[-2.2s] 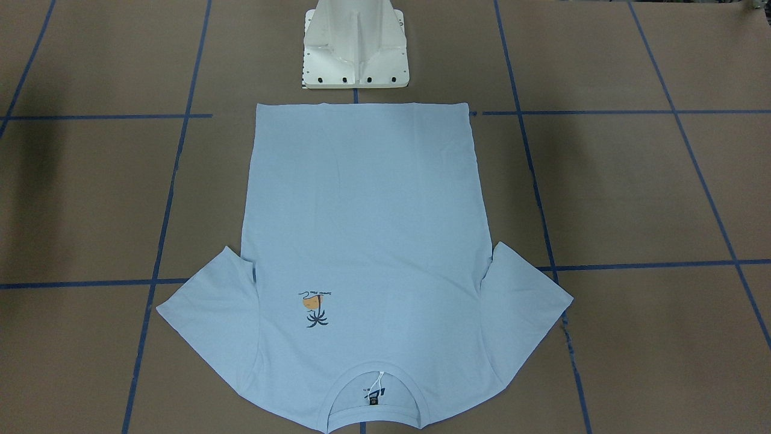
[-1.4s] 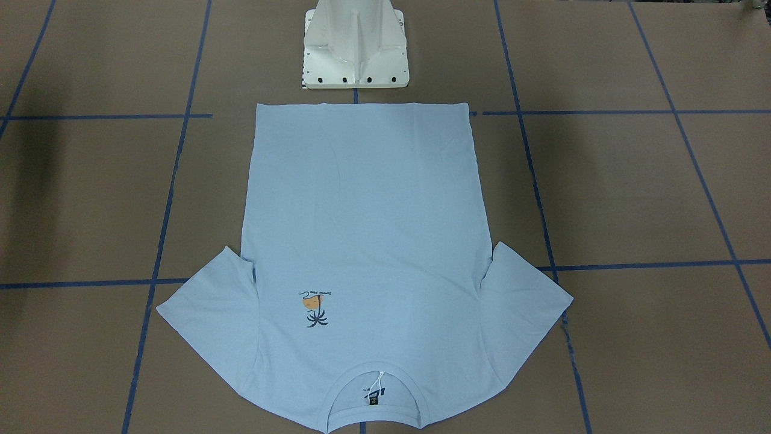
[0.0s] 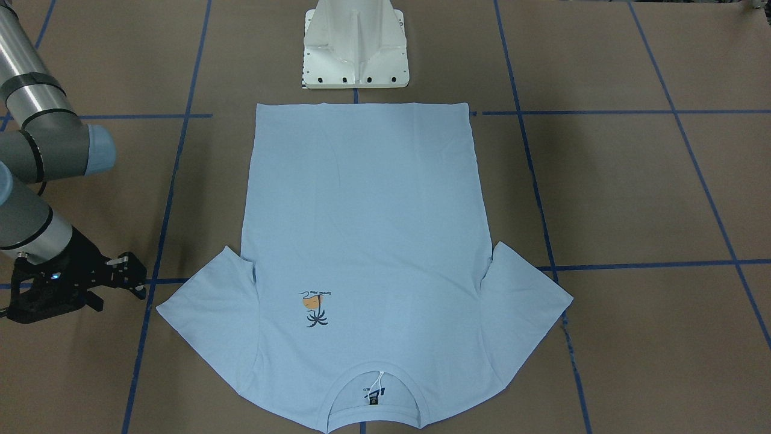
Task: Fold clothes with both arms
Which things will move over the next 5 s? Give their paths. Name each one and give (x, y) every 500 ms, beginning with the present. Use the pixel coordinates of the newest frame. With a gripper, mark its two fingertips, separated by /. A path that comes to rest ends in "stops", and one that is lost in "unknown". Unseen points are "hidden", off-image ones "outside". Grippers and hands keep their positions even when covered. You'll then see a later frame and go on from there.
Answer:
robot's right gripper: (149, 299)/(110, 309) (166, 306)/(123, 317) (171, 305)/(131, 315) (171, 304)/(138, 312) (166, 308)/(163, 309) (220, 304)/(220, 304) (277, 307)/(277, 307) (303, 309)/(300, 310) (326, 301)/(291, 311) (331, 298)/(283, 315) (321, 280)/(273, 299)

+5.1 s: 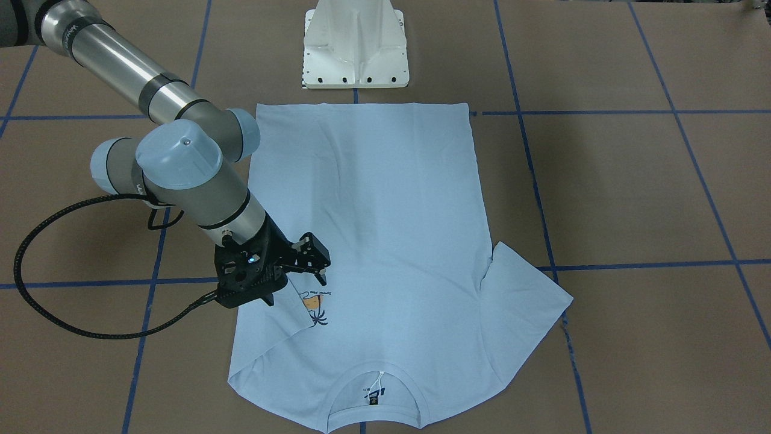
robot's left gripper: outside (763, 212)/(715, 194) (685, 252)/(641, 238) (618, 283)/(580, 272) (595, 284)/(563, 279) (588, 303)/(556, 299) (576, 301)/(546, 298) (571, 299)/(547, 297) (560, 299)/(556, 299) (548, 300)/(547, 300) (472, 284)/(472, 284)
robot's right gripper: (314, 275)/(266, 294) (231, 256)/(184, 273) (146, 233)/(101, 244) (117, 213)/(72, 223) (116, 215)/(71, 224) (114, 214)/(69, 223) (113, 214)/(68, 223) (113, 214)/(68, 223) (111, 213)/(67, 221) stops

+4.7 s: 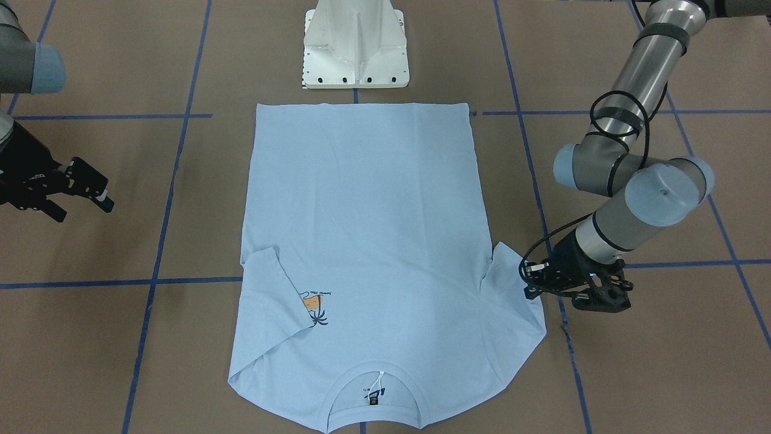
robot's left gripper: (527, 296)/(527, 296) (446, 284)/(446, 284) (436, 299)/(436, 299) (447, 296)/(429, 294) (472, 249)/(435, 238) (467, 207)/(435, 196) (468, 192)/(435, 181) stops
robot's right gripper: (111, 210)/(67, 219) (117, 205)/(73, 215) (117, 205)/(73, 214) (118, 205)/(75, 214) (159, 180)/(120, 186) (229, 133)/(194, 136) (265, 120)/(232, 118) (277, 115)/(251, 110) (275, 115)/(252, 109) (273, 114)/(255, 110) (264, 111)/(262, 111)

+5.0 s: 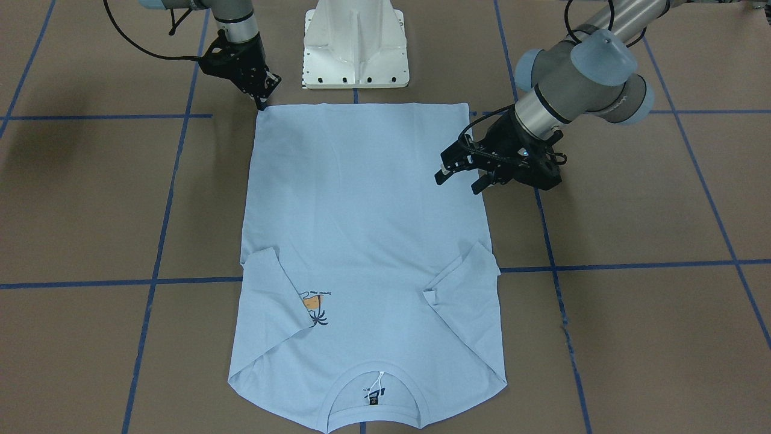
robot's left gripper: (471, 193)/(437, 183) (464, 177)/(432, 170) (448, 142)/(417, 140) (451, 132)/(418, 133) (463, 125)/(431, 128) (469, 116)/(440, 120) (470, 112)/(443, 117) (464, 111)/(447, 114) (451, 99)/(451, 99) (441, 89)/(440, 89) (434, 86)/(433, 86)
robot's right gripper: (265, 111)/(262, 111) (263, 107)/(263, 107) (258, 105)/(258, 105) (257, 104)/(257, 104) (257, 104)/(257, 104) (258, 104)/(258, 104) (259, 104)/(259, 104) (260, 103)/(260, 103) (259, 103)/(259, 103) (254, 98)/(254, 98) (244, 89)/(244, 89)

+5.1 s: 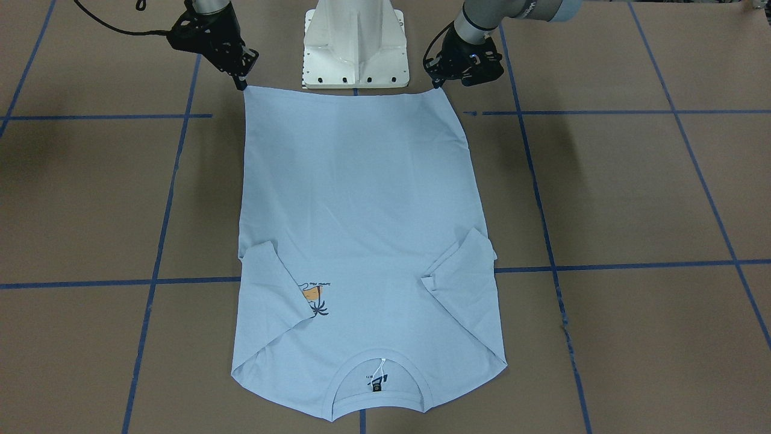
light blue T-shirt: (364, 253) (365, 265) (366, 278) (366, 290) (368, 302) (368, 305) stops
robot's left gripper: (434, 89)/(433, 89) (447, 129)/(447, 129) (454, 180)/(453, 180) (491, 241)/(491, 241) (505, 291)/(505, 291) (516, 331)/(516, 331) (518, 341)/(516, 342) (529, 347)/(517, 350) (553, 354)/(531, 360) (557, 353)/(536, 360) (559, 352)/(538, 359)
robot's right gripper: (244, 91)/(244, 91) (247, 115)/(247, 115) (229, 178)/(229, 178) (223, 266)/(223, 266) (227, 323)/(227, 323) (222, 350)/(222, 350) (220, 356)/(220, 356) (229, 361)/(223, 359) (243, 322)/(221, 319) (257, 251)/(226, 247) (256, 233)/(227, 229)

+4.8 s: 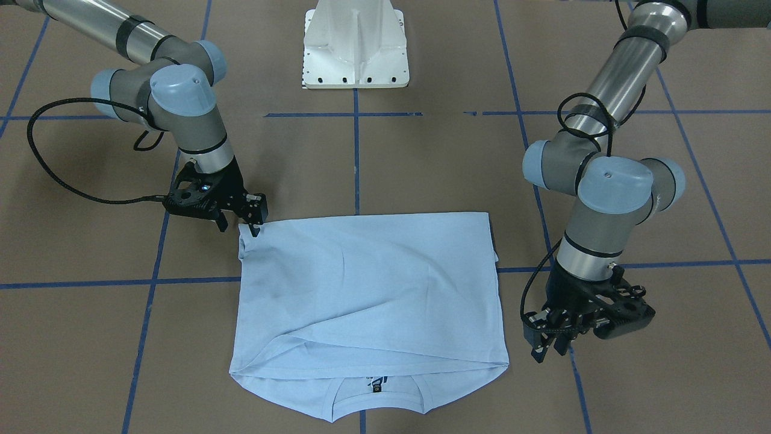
light blue T-shirt: (370, 310) (370, 310) (367, 305) (362, 297) (337, 258) (316, 220) (300, 189) stops
robot's left gripper: (559, 353)/(538, 359) (561, 353)/(540, 360) (566, 355)/(544, 362) (566, 352)/(543, 358) (540, 284)/(515, 284) (480, 218)/(446, 212) (469, 203)/(434, 198) (447, 179)/(415, 181) (437, 163)/(405, 171) (438, 162)/(409, 171) (432, 170)/(420, 174)
robot's right gripper: (256, 235)/(226, 231) (256, 233)/(230, 228) (247, 229)/(246, 229) (247, 203)/(246, 203) (247, 133)/(246, 133) (234, 80)/(233, 80) (260, 53)/(242, 51) (270, 75)/(236, 70) (260, 131)/(228, 122) (255, 143)/(223, 133) (254, 146)/(222, 135)

